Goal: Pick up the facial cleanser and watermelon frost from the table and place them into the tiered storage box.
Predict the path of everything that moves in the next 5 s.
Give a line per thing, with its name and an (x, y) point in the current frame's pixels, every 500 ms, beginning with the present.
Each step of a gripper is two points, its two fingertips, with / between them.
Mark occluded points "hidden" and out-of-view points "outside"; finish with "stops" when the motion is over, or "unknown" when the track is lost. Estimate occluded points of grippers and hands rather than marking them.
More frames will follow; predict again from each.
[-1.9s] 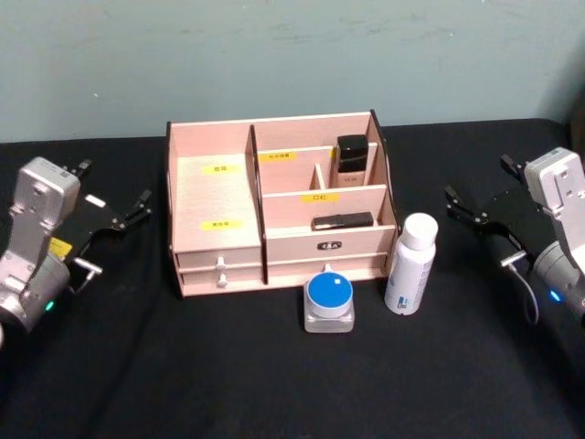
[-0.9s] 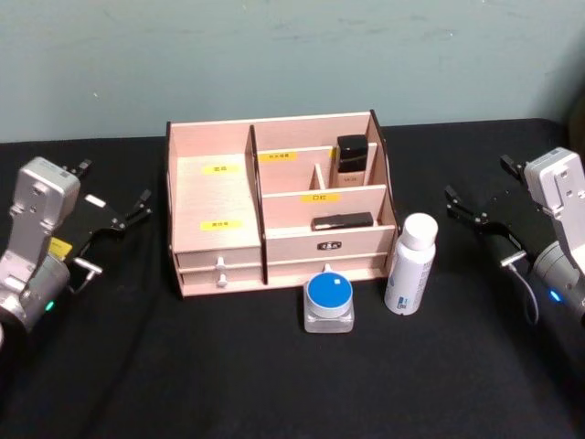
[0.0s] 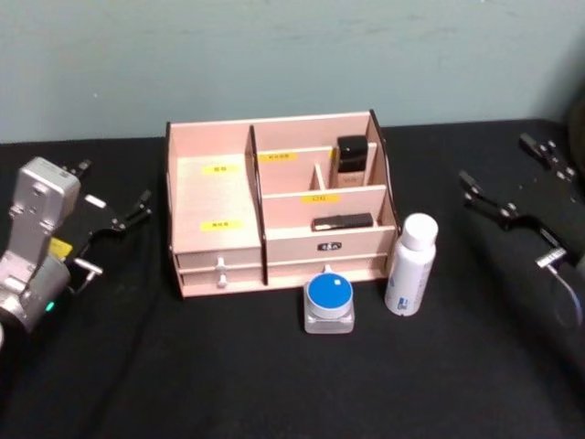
white bottle: (410, 264) (410, 264) (410, 264) (410, 264) (410, 264) (410, 264) (410, 264) (412, 263) (413, 262) (410, 240) (399, 196)
robot's right gripper: (466, 177)/(523, 142) (469, 225)/(527, 185) (437, 276)/(485, 240) (418, 272)/(464, 240) (402, 261)/(446, 231) (394, 256)/(437, 227) (388, 256)/(431, 227) (393, 252)/(427, 229) (397, 249)/(423, 231) (395, 239)/(422, 220) (382, 186)/(410, 162)

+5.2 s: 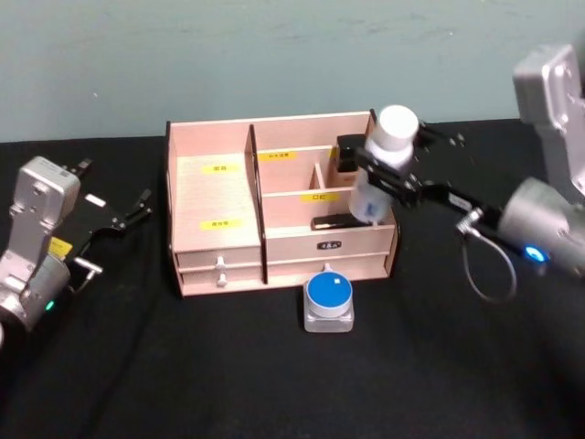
white bottle: (384, 165) (330, 134) (309, 128) (304, 137) (298, 146) (295, 158) (294, 166) stops
robot's right gripper: (363, 154)/(392, 130) (308, 126)/(336, 102) (288, 118)/(315, 95) (281, 119)/(307, 97) (278, 132)/(303, 111) (275, 149)/(300, 129) (278, 159)/(302, 139) (273, 162)/(307, 134) (281, 159)/(323, 120) (310, 207)/(353, 161) (335, 301)/(377, 256)

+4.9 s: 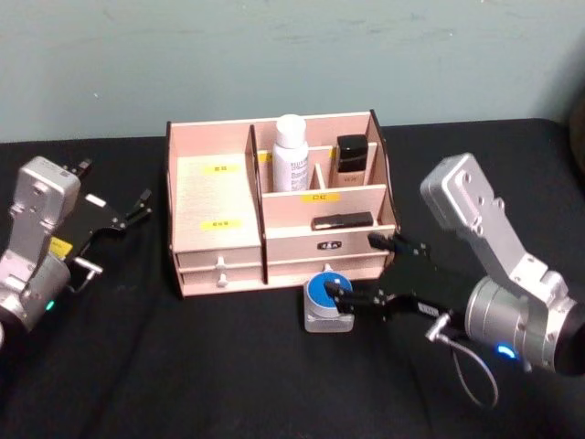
clear jar with blue lid: (329, 303) (329, 303) (329, 303) (329, 303) (329, 303) (328, 303) (328, 302) (325, 293) (301, 264) (250, 232) (227, 204)
robot's right gripper: (331, 284)/(373, 238) (337, 320)/(379, 277) (320, 316)/(360, 275) (312, 314)/(352, 273) (313, 314)/(353, 273) (316, 309)/(349, 276) (318, 307)/(347, 278) (318, 298)/(347, 268) (295, 273)/(325, 237) (239, 238)/(269, 200) (217, 209)/(247, 175)

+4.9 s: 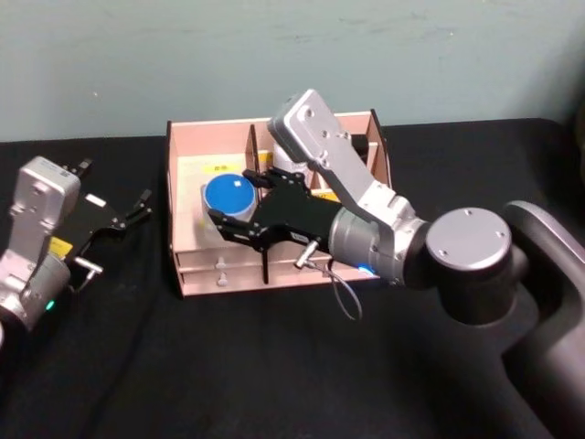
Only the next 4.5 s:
clear jar with blue lid: (229, 208) (222, 190) (218, 180) (218, 183) (218, 186) stops
robot's right gripper: (218, 214)/(248, 178) (212, 195)/(242, 163) (208, 183)/(238, 154) (206, 184)/(236, 156) (209, 190)/(238, 162) (208, 191)/(240, 161) (202, 184)/(244, 144) (224, 135)/(272, 90) (325, 75)/(386, 36) (423, 84)/(488, 56)

